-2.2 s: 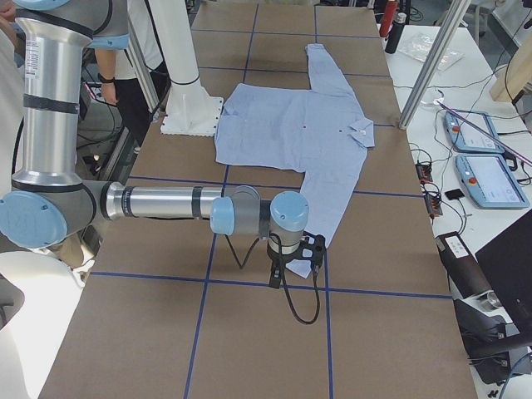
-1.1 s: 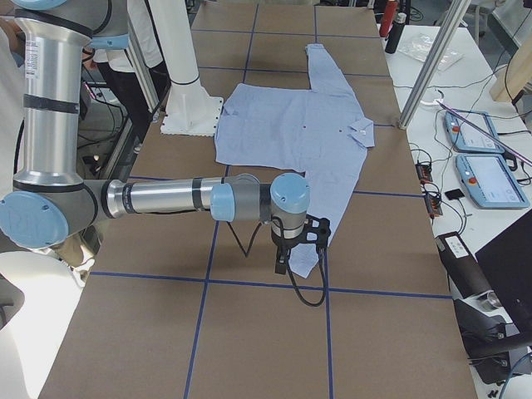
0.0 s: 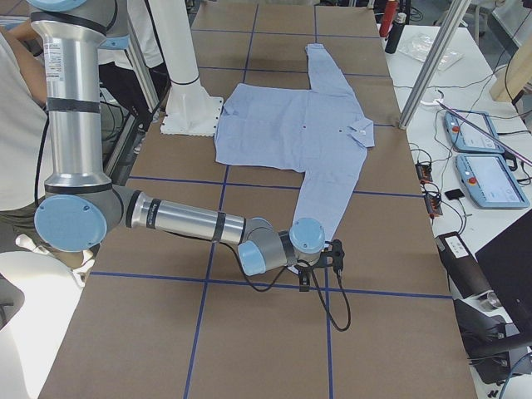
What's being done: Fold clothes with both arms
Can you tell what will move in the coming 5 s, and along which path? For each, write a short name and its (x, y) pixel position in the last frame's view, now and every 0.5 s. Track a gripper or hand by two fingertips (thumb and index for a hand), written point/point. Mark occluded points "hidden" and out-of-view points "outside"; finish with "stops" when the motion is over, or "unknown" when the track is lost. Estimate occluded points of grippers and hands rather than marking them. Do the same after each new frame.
light blue shirt: (303, 139) (303, 139) (303, 139) (303, 139) (302, 138) (302, 137) (302, 136) (300, 131) (299, 128) stops
hand on the right: outside (43, 108)/(45, 117) outside outside outside outside (27, 86)/(24, 91) (31, 86)/(27, 91) stops
robot's right gripper: (304, 254)/(304, 281) (302, 251)/(301, 275) (296, 250)/(295, 274) (292, 252)/(291, 274) (292, 255)/(292, 268) (294, 258)/(294, 258) (299, 215)/(299, 215) (314, 144)/(314, 144) (319, 88)/(319, 88) (318, 87)/(318, 87) (313, 86)/(315, 88)

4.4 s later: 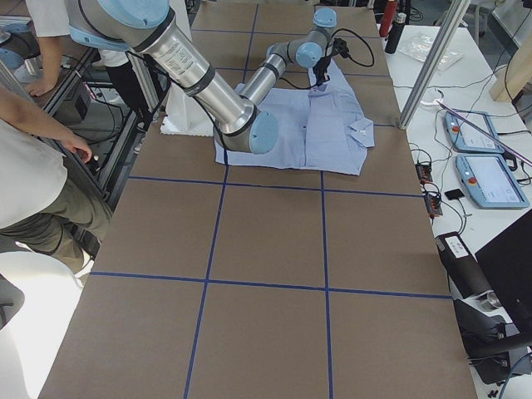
hand on the left: (75, 152)/(86, 161) (73, 149)/(82, 158) (71, 147)/(79, 154) (70, 162)/(74, 170) (70, 193)/(68, 202) (70, 221)/(62, 232) (59, 205)/(53, 214) (49, 189)/(43, 197) (39, 174)/(35, 181) outside outside
robot's left gripper: outside/(307, 1) outside/(307, 1) outside/(308, 1) outside/(310, 4) (310, 21)/(312, 27) (307, 39)/(311, 44) (309, 43)/(312, 47) (311, 46)/(311, 47) (312, 45)/(312, 45) (324, 42)/(324, 42) (334, 42)/(334, 42)
robot's right gripper: (319, 85)/(319, 85) (314, 90)/(315, 91) (309, 72)/(316, 82) (308, 69)/(315, 83) (318, 76)/(323, 92) (323, 83)/(327, 99) (323, 84)/(327, 101) (323, 85)/(326, 102) (322, 89)/(326, 106) (317, 101)/(320, 118) (314, 114)/(314, 131)

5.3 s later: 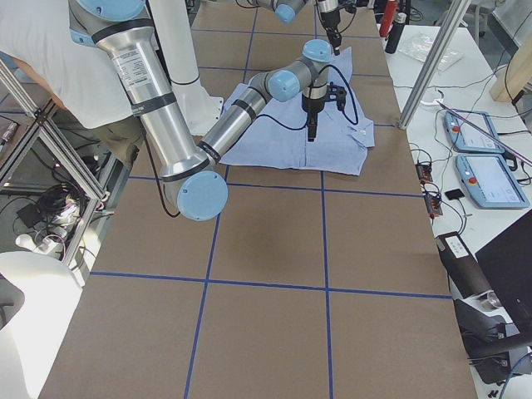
hand on the right: outside outside (78, 105)/(82, 114) (73, 96)/(75, 105) (62, 80)/(62, 88) (57, 72)/(55, 79) (55, 69)/(53, 76) (57, 67)/(55, 75) (59, 65)/(56, 75) (53, 61)/(49, 71) (26, 54)/(24, 62)
robot's left gripper: (336, 53)/(336, 53) (339, 67)/(339, 67) (334, 72)/(335, 72) (328, 82)/(328, 82) (307, 110)/(307, 110) (293, 123)/(293, 123) (289, 118)/(291, 119) (289, 95)/(292, 97) (289, 78)/(293, 80) (286, 71)/(290, 73) (284, 66)/(288, 67)
robot's right gripper: (311, 122)/(311, 139) (311, 135)/(312, 153) (311, 137)/(313, 156) (312, 138)/(313, 157) (312, 140)/(313, 158) (310, 137)/(311, 156) (310, 136)/(311, 155) (300, 137)/(300, 156) (278, 138)/(276, 156) (259, 136)/(255, 153) (239, 140)/(235, 155)

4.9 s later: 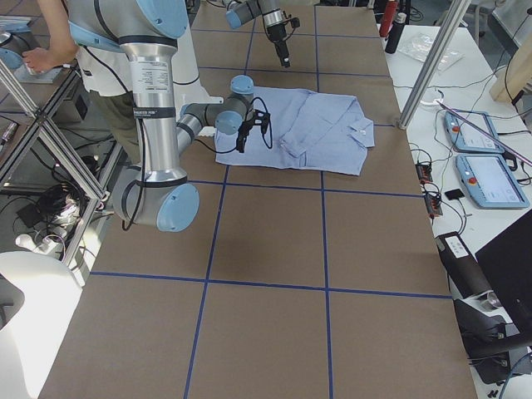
hand on the right: (26, 54)/(24, 62) outside outside outside outside outside outside outside outside outside (30, 75)/(29, 82)
robot's right gripper: (242, 138)/(237, 154) (228, 150)/(223, 166) (220, 152)/(215, 167) (219, 152)/(215, 164) (219, 153)/(215, 164) (220, 155)/(217, 164) (221, 155)/(218, 164) (220, 156)/(217, 164) (219, 158)/(217, 164) (219, 160)/(219, 160) (221, 157)/(221, 157)

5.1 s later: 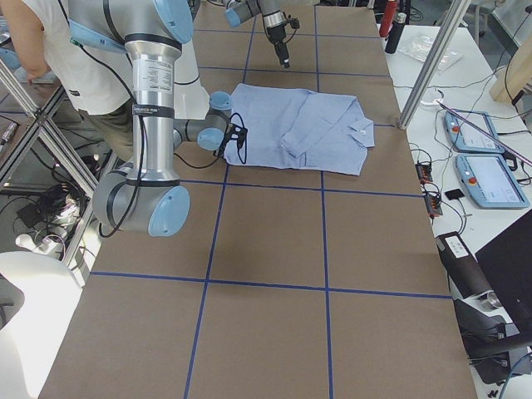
robot's left gripper: (283, 65)/(287, 69) (267, 68)/(270, 75) (251, 75)/(254, 83) (241, 82)/(245, 90) (241, 83)/(244, 89) (243, 82)/(246, 88) (243, 82)/(246, 87) (243, 83)/(245, 87) (244, 85)/(244, 86) (245, 84)/(245, 84) (245, 80)/(245, 80)
robot's right gripper: (222, 156)/(222, 157) (224, 154)/(224, 154) (226, 151)/(226, 151) (227, 148)/(227, 148) (229, 148)/(229, 148) (231, 147)/(230, 148) stops

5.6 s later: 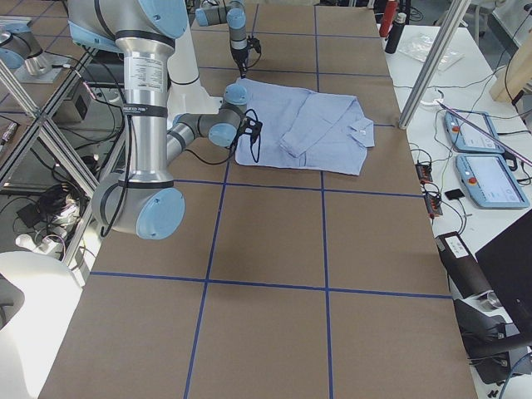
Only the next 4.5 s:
light blue shirt: (297, 128) (291, 124) (285, 120) (279, 116) (273, 115) (273, 114) (280, 115) (288, 117) (293, 117) (297, 118)
robot's left gripper: (243, 77)/(243, 77) (238, 64)/(238, 64) (228, 61)/(228, 61) (223, 57)/(223, 57) (212, 58)/(212, 58) (212, 58)/(212, 59) (233, 56)/(233, 56) (254, 50)/(254, 50) (268, 54)/(268, 54) (286, 52)/(286, 52)
robot's right gripper: (234, 147)/(234, 147) (237, 140)/(237, 140) (234, 132)/(234, 132) (228, 130)/(228, 131) (215, 134)/(215, 134) (215, 135)/(215, 135) (235, 134)/(235, 135) (258, 134)/(258, 134) (286, 126)/(286, 126) (309, 123)/(308, 123)

